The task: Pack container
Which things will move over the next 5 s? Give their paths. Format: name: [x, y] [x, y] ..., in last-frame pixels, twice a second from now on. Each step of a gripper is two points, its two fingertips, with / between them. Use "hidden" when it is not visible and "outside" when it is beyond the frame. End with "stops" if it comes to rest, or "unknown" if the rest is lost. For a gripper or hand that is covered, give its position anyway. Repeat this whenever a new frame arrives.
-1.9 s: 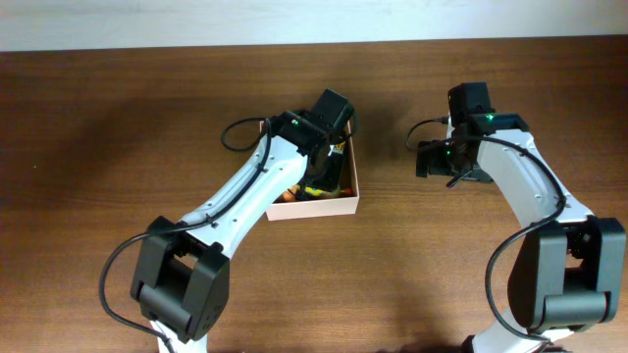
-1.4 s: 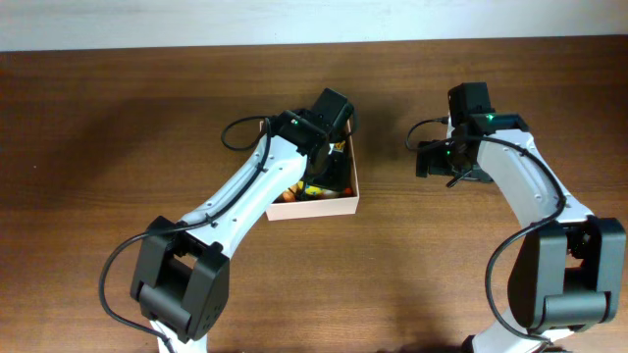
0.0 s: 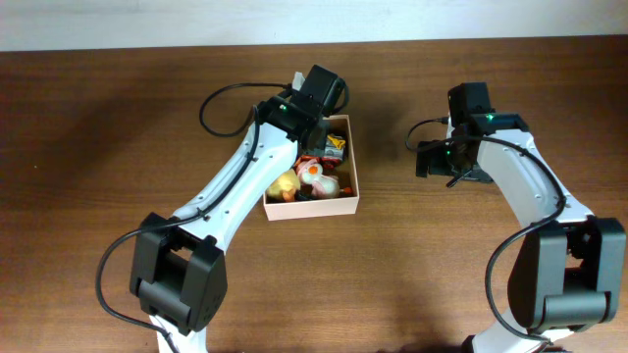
open pale cardboard box: [310, 167] [310, 167] [310, 167] [301, 164] [291, 160] stops
red and grey toy truck: [325, 148] [325, 148] [325, 148] [316, 143] [305, 138] stops
yellow plush duck: [283, 179] [283, 179] [283, 179] [276, 177] [268, 174] stops
white and pink toy duck: [320, 180] [320, 180] [320, 180] [313, 176] [305, 171] stops
robot's left gripper: [284, 131]/[310, 136] [267, 132]/[310, 140] [291, 139]/[291, 139] [295, 139]/[295, 139] [285, 137]/[285, 137] [226, 105]/[247, 100] [170, 119]/[213, 96] stops
robot's right gripper: [423, 168]/[468, 173] [423, 168]/[468, 173] [423, 168]/[468, 173] [423, 168]/[468, 173] [423, 168]/[468, 173] [423, 168]/[468, 173] [423, 168]/[468, 173] [423, 168]/[468, 173] [423, 168]/[468, 173] [433, 136]/[486, 139] [513, 183]/[586, 184]

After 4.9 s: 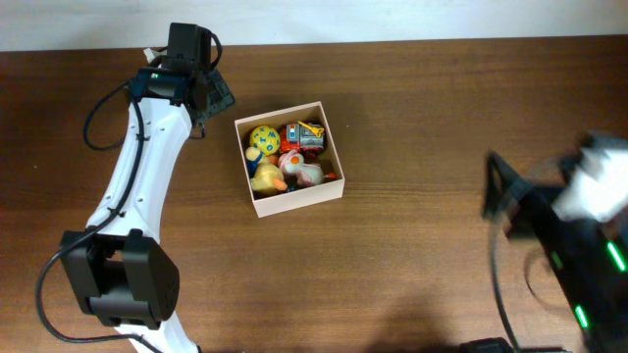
robot's left gripper: [171, 119]/[214, 96] [171, 119]/[215, 96] [171, 119]/[215, 96] [171, 119]/[215, 96] [171, 119]/[215, 96] [171, 119]/[215, 96] [172, 119]/[215, 96] [143, 100]/[205, 71] [59, 236]/[112, 198] [116, 244]/[154, 213] [131, 255]/[167, 226]
robot's right gripper: [491, 158]/[560, 160] [503, 240]/[569, 239] [461, 203]/[514, 207] [457, 210]/[507, 216] stops

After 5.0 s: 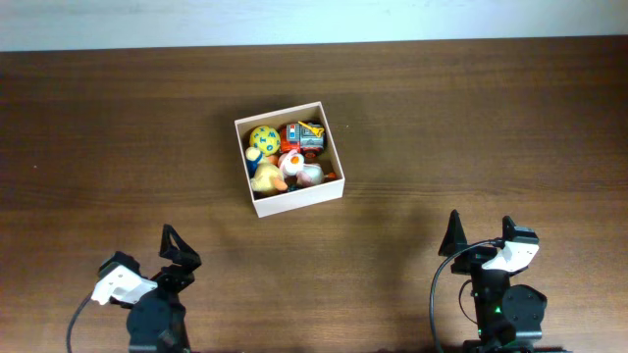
robot's left gripper: [131, 255]/[167, 226] [132, 253]/[167, 224] [113, 239]/[160, 214] [118, 236]/[173, 219] [122, 237]/[177, 221] [128, 233]/[183, 220] stops

